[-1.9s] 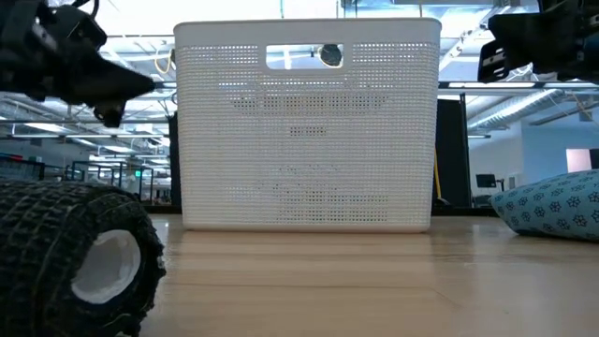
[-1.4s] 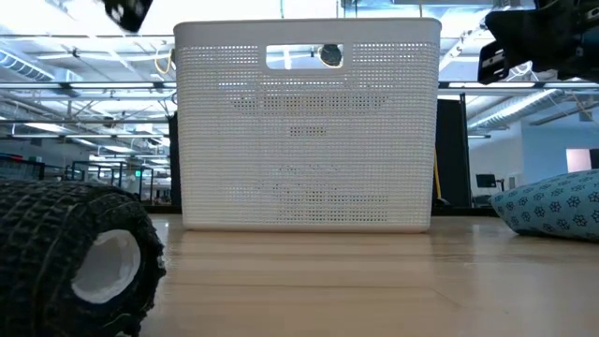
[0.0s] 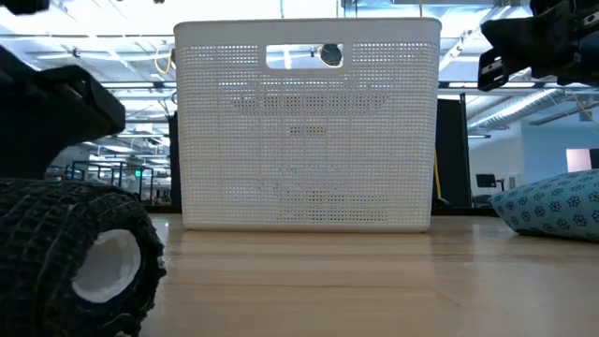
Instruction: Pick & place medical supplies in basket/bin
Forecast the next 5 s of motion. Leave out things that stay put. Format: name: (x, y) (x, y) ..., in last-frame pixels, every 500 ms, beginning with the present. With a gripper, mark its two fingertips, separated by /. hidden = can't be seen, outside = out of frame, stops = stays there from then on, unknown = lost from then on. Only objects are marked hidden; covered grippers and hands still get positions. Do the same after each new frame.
black bandage roll: (75, 262) (77, 264) (89, 51) hidden hidden hidden (279, 2) hidden hidden hidden hidden
robot's left gripper: outside outside (42, 107)/(5, 95) outside outside outside (308, 45)/(311, 43) (336, 152)/(339, 151) (331, 186)/(334, 185) (330, 179)/(340, 177) (299, 35)/(300, 28)

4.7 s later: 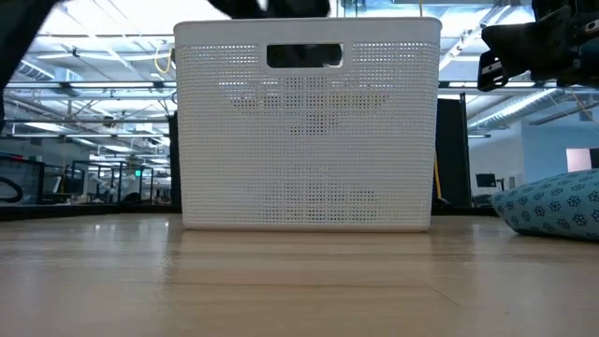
robot's left gripper: (328, 134)/(338, 131) (255, 24)/(255, 23) (159, 46)/(159, 46) (139, 59)/(139, 59) (142, 66)/(139, 64) stops

